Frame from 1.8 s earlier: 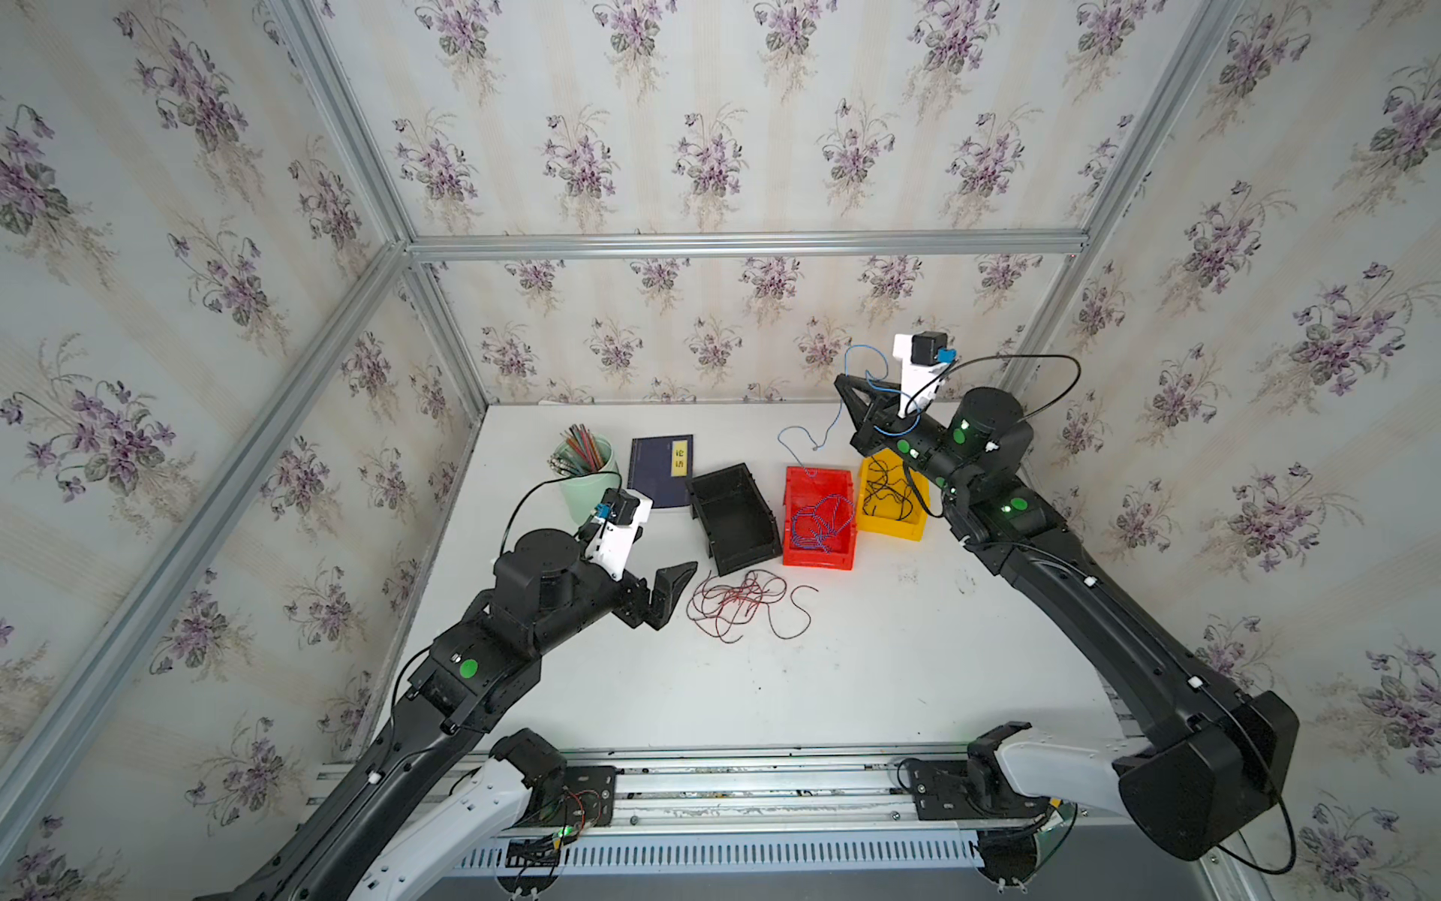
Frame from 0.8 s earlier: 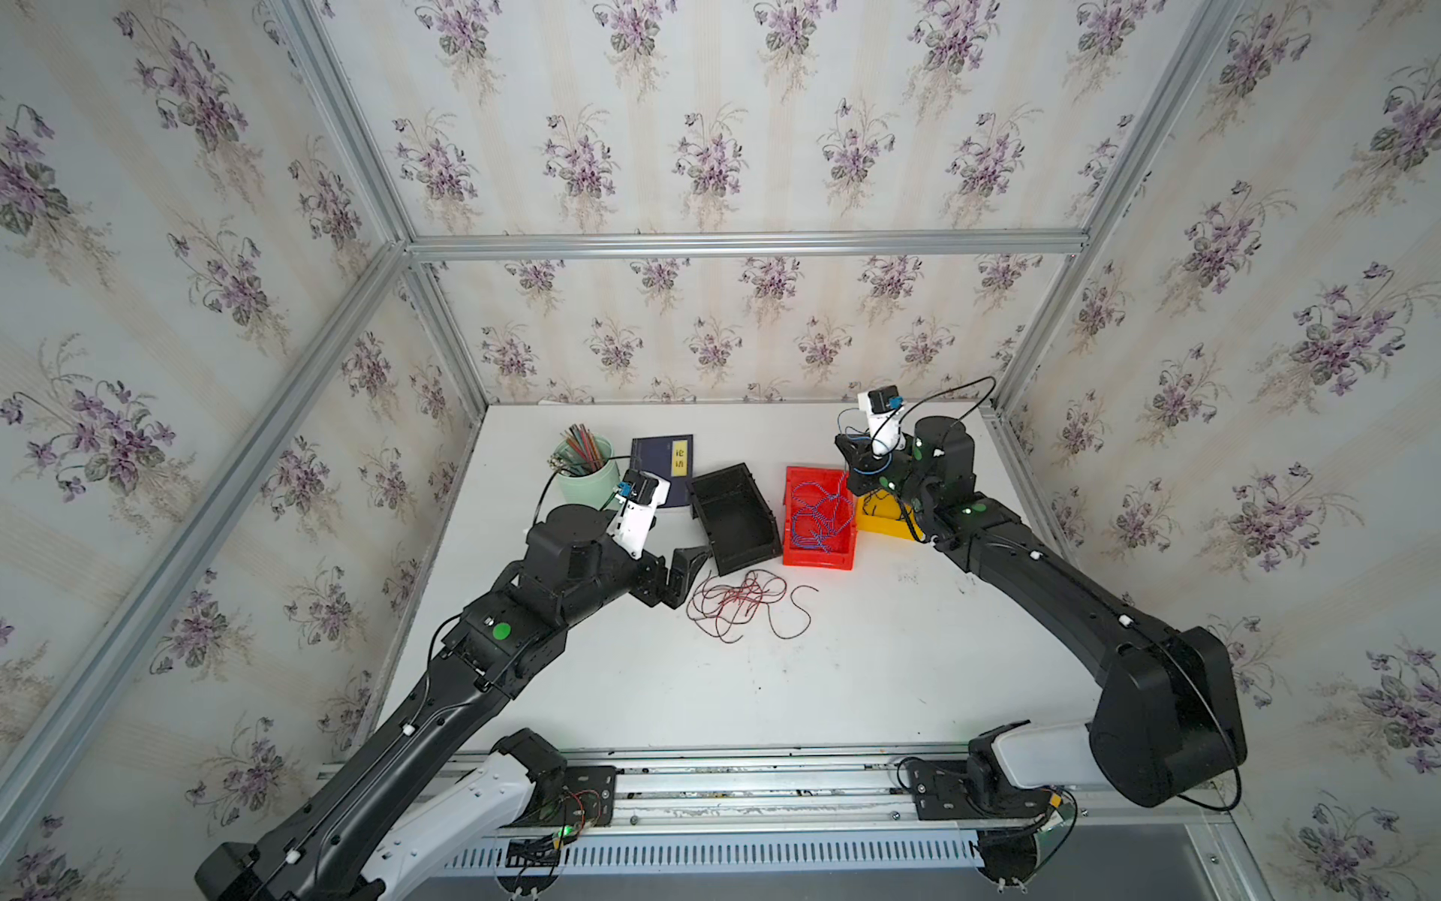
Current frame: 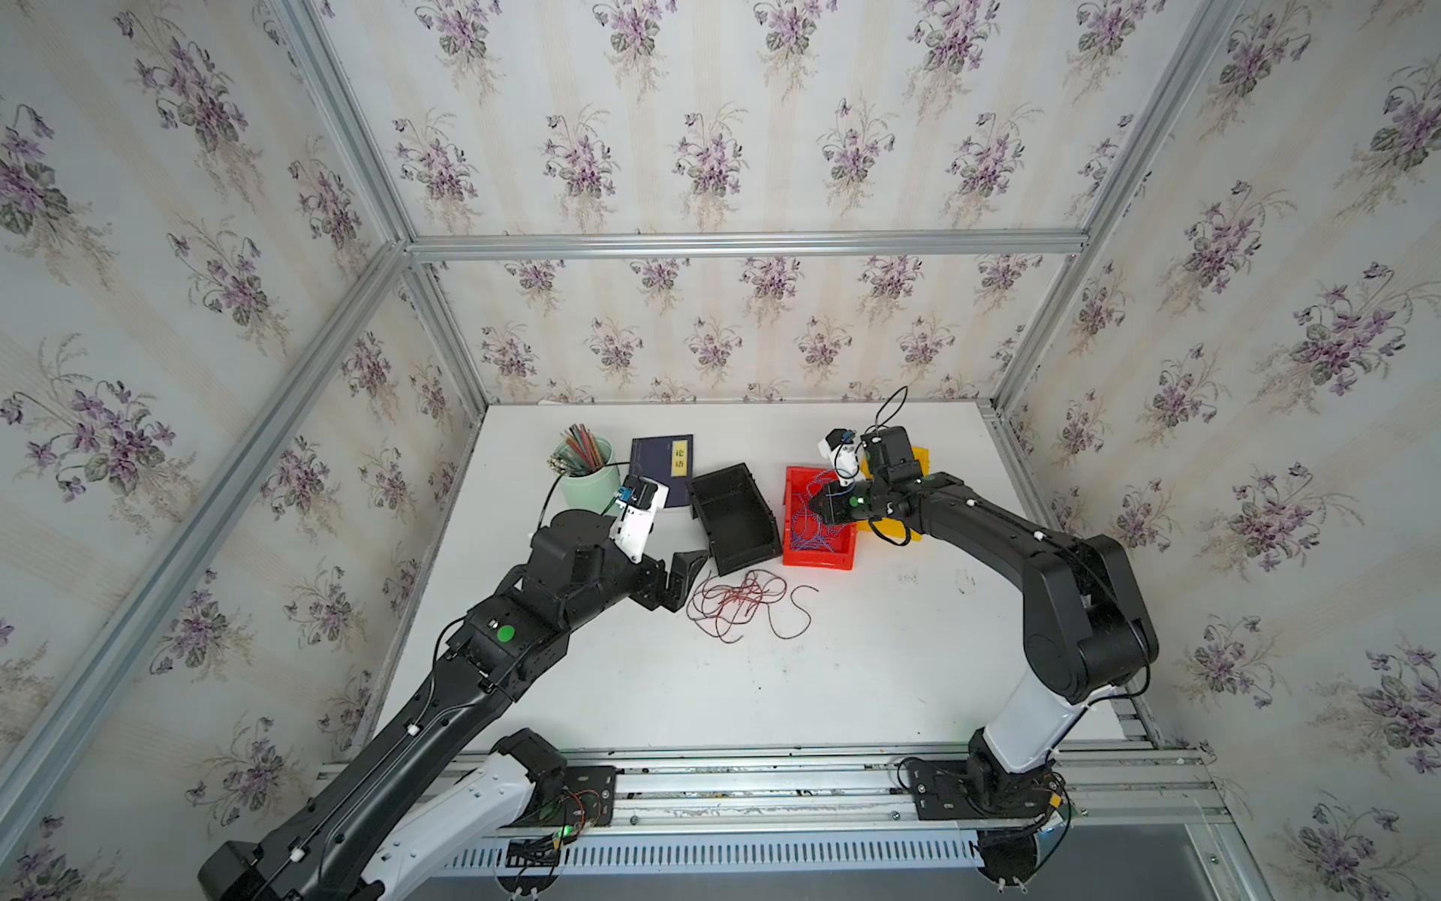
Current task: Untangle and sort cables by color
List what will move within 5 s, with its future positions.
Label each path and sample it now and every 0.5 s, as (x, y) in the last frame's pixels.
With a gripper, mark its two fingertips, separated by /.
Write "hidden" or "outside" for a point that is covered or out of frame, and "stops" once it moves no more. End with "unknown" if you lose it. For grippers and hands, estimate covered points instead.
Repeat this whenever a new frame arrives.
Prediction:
robot's left gripper: (654, 526)/(706, 554) (654, 523)/(707, 551) (686, 501)/(736, 529) (750, 474)/(794, 504) (709, 497)/(756, 527) (676, 517)/(727, 547) (658, 523)/(712, 551) (651, 520)/(706, 546) (667, 515)/(721, 540) stops
robot's right gripper: (810, 505)/(811, 505) (810, 512)/(832, 510) (826, 518)/(852, 507) (853, 518)/(891, 501) (816, 505)/(832, 503) (815, 544)/(816, 545) (818, 534)/(819, 534) (806, 505)/(807, 505) (809, 474)/(829, 470) (846, 502)/(864, 505) (842, 504)/(859, 508)

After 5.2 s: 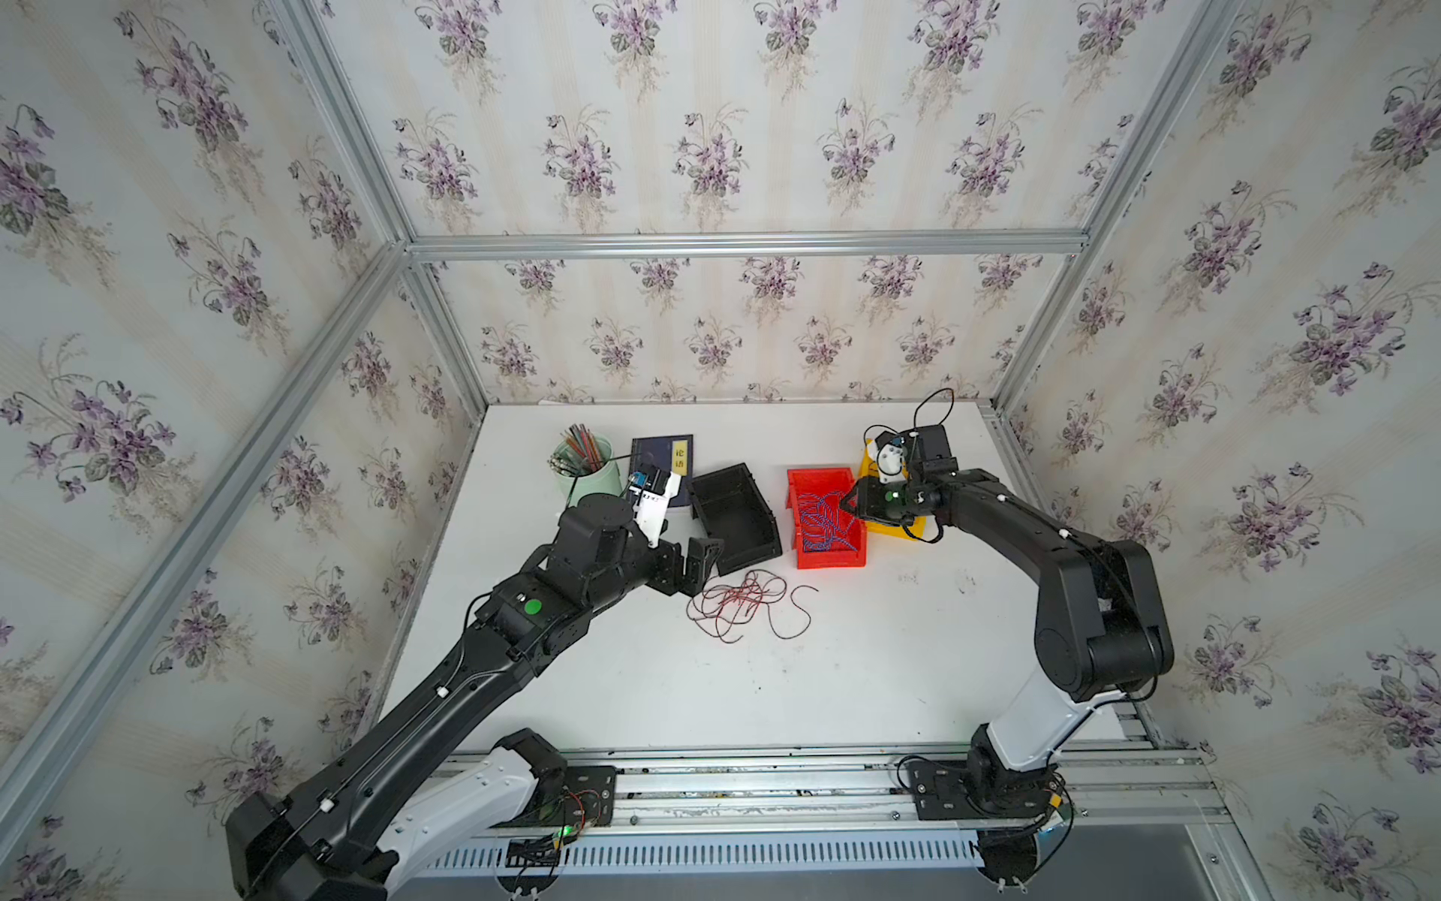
red cable: (759, 604) (759, 604) (759, 604) (759, 604) (759, 604) (759, 604) (759, 604) (759, 604) (756, 602) (757, 573) (776, 495)
robot's left gripper: (668, 524)/(721, 545) (663, 527)/(716, 548) (649, 533)/(705, 553) (648, 529)/(704, 547) (629, 524)/(687, 534) (646, 556)/(700, 569) (659, 578)/(708, 593) (645, 578)/(696, 594) (643, 574)/(695, 589) (642, 572)/(694, 586) (644, 549)/(695, 562)
robot's right gripper: (840, 505)/(856, 509) (833, 511)/(834, 511) (812, 525)/(817, 525) (815, 497)/(835, 496) (831, 457)/(883, 455) (830, 526)/(857, 533) (810, 621)/(829, 627) (798, 623)/(811, 625) (798, 609)/(803, 609) (809, 538)/(810, 538) (816, 409)/(817, 409)

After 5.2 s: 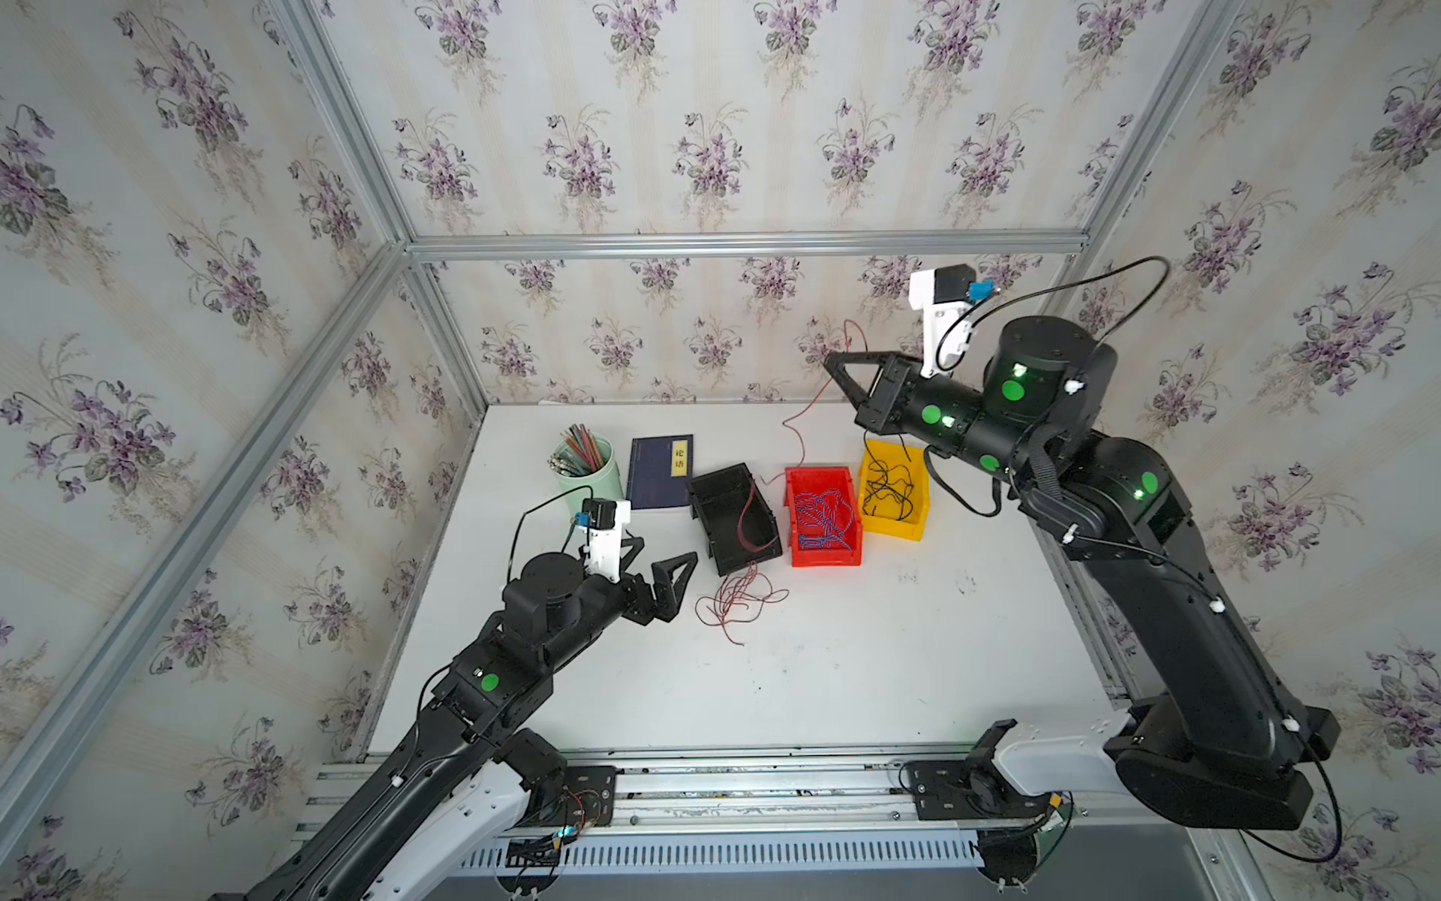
red cable: (786, 462) (762, 418) (746, 442) (737, 481) (733, 503) (732, 523) stops
robot's left gripper: (645, 542)/(696, 557) (657, 528)/(707, 554) (621, 534)/(677, 557) (613, 539)/(671, 557) (608, 543)/(668, 560) (604, 542)/(664, 558) (610, 540)/(670, 555) (610, 542)/(669, 556) (607, 549)/(666, 561) (624, 541)/(682, 550) (667, 557)/(716, 573)
robot's right gripper: (827, 360)/(829, 360) (818, 295)/(819, 295) (761, 402)/(762, 402) (750, 446)/(751, 446) (749, 470)/(750, 470) (744, 507)/(745, 507) (733, 513)/(743, 511) (734, 501)/(762, 496) (732, 470)/(760, 468) (787, 492)/(810, 498) (801, 587)/(815, 595)

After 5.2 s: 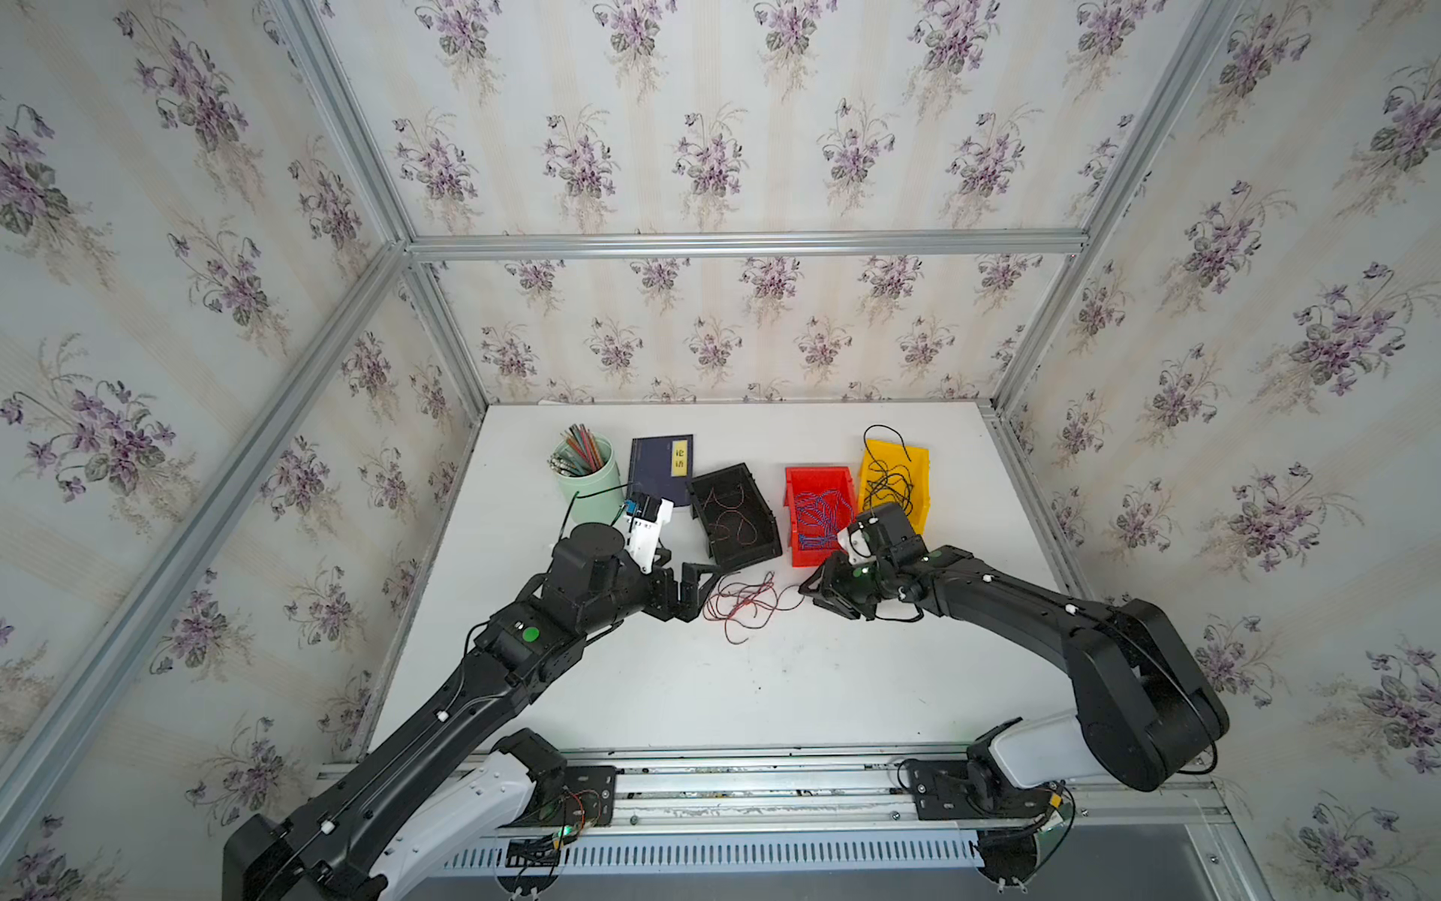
red cable: (757, 601) (757, 601) (756, 601) (754, 601) (754, 598) (760, 588) (764, 565) (767, 542) (770, 521) (769, 506) (762, 499)
red cable: (741, 606) (741, 606) (741, 606) (741, 606) (743, 607) (750, 605) (751, 593) (751, 581) (751, 576) (746, 592) (743, 604)
robot's left gripper: (672, 555)/(720, 571) (660, 557)/(710, 573) (656, 555)/(707, 571) (648, 555)/(701, 571) (647, 555)/(700, 571) (656, 551)/(708, 566) (688, 520)/(735, 545) (731, 483)/(776, 517) (742, 475)/(787, 500) (721, 528)/(766, 551) (654, 523)/(711, 544)
robot's right gripper: (800, 590)/(814, 601) (783, 585)/(795, 597) (777, 592)/(789, 603) (781, 590)/(792, 599) (779, 585)/(781, 586) (787, 549)/(789, 550) (788, 467)/(790, 467) (780, 448)/(781, 448) (780, 446)/(781, 446) (795, 396)/(796, 396) (775, 430)/(776, 430)

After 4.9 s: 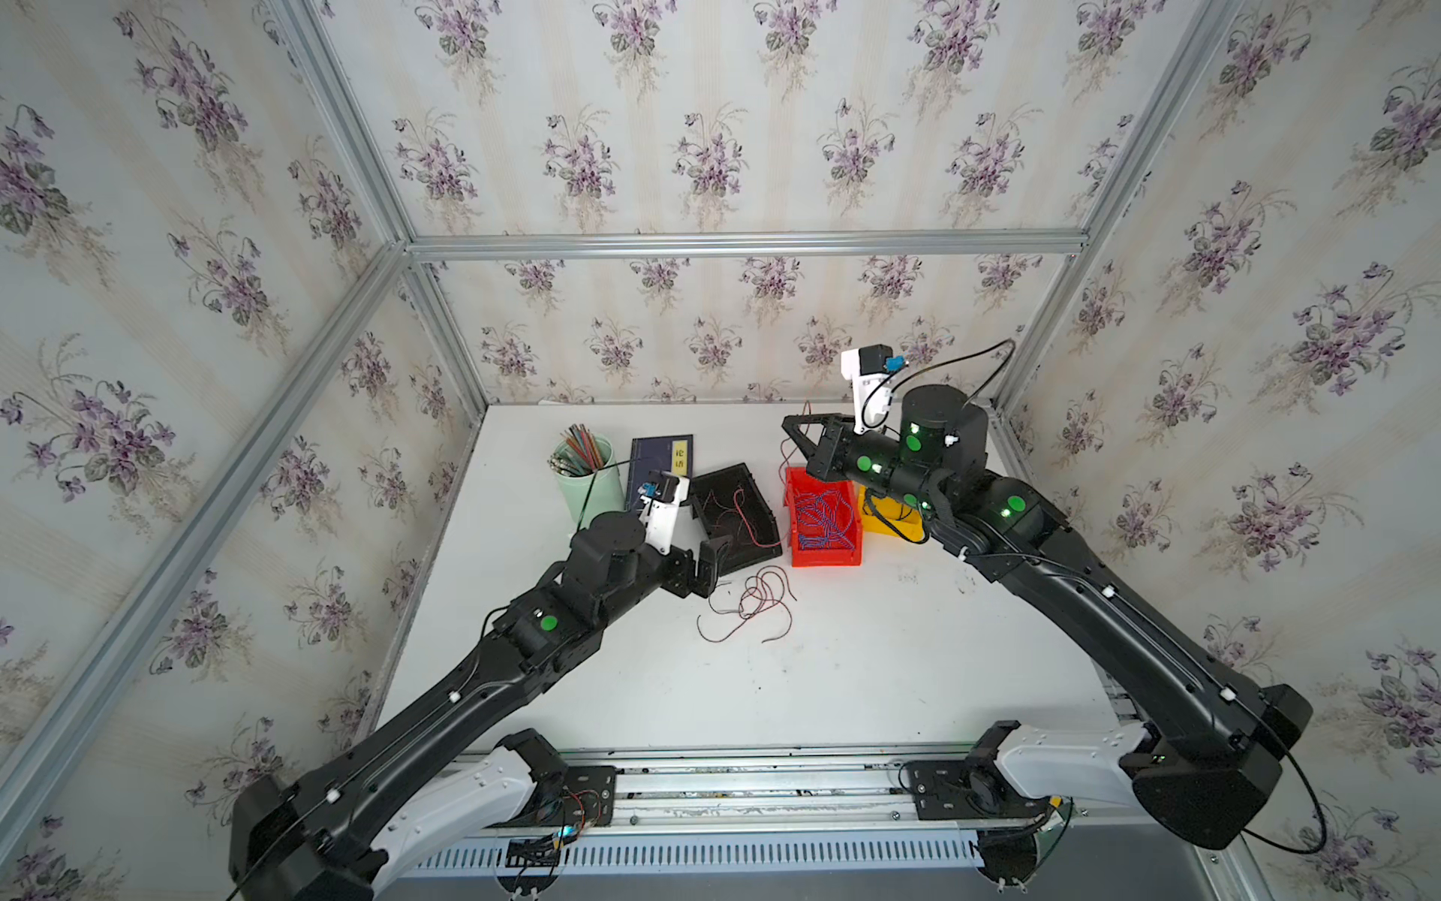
red cable: (768, 496) (745, 507) (739, 511) (734, 511) (733, 520) stops
robot's left gripper: (675, 517)/(730, 540) (621, 543)/(681, 559) (623, 542)/(683, 559) (617, 536)/(678, 554) (614, 534)/(676, 551) (617, 539)/(678, 554) (626, 541)/(685, 553) (661, 614)/(711, 627) (683, 622)/(728, 633) (692, 621)/(722, 628) (702, 624)/(704, 625)
robot's right gripper: (784, 423)/(785, 423) (753, 448)/(754, 448) (757, 460)/(758, 460) (732, 459)/(734, 459) (719, 488)/(720, 488) (713, 490)/(729, 490) (722, 478)/(742, 477) (767, 524)/(788, 523) (780, 531)/(801, 531) stops

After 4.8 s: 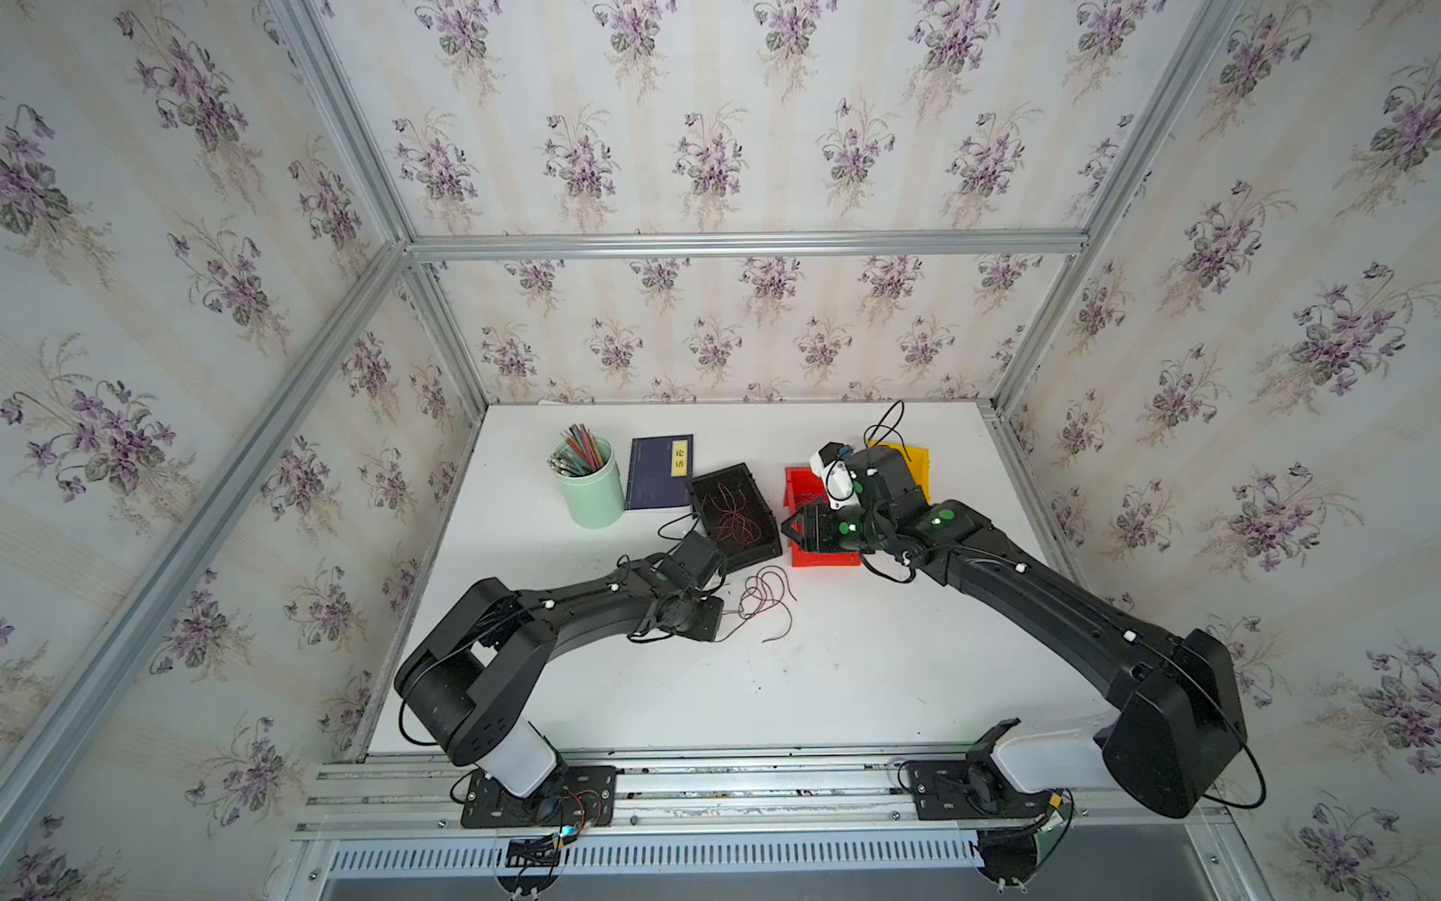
red cable: (743, 604) (741, 590) (733, 586) (738, 572) (747, 529) (754, 515) (747, 526) (759, 545) (763, 504) (787, 438) (773, 459)
red cable: (757, 601) (755, 605) (738, 615) (742, 601) (752, 557) (754, 548) (743, 560) (761, 620) (757, 662) stops
robot's left gripper: (701, 623)/(710, 626) (717, 573)/(718, 573) (720, 523)/(722, 524) (732, 505)/(733, 506) (741, 473)/(743, 473) (757, 438)/(759, 438) (762, 446)/(764, 446) (762, 434)/(764, 435) (748, 401)/(750, 401) (747, 401)/(749, 401) (739, 413)/(741, 413)
robot's right gripper: (783, 527)/(804, 527) (790, 523)/(812, 523) (783, 524)/(798, 521) (747, 581)/(746, 548) (733, 591)/(736, 577) (761, 600)/(769, 575) (743, 545)/(754, 514) (738, 563)/(741, 556) (765, 609)/(771, 599) (780, 614)/(794, 592) (784, 586)/(803, 561)

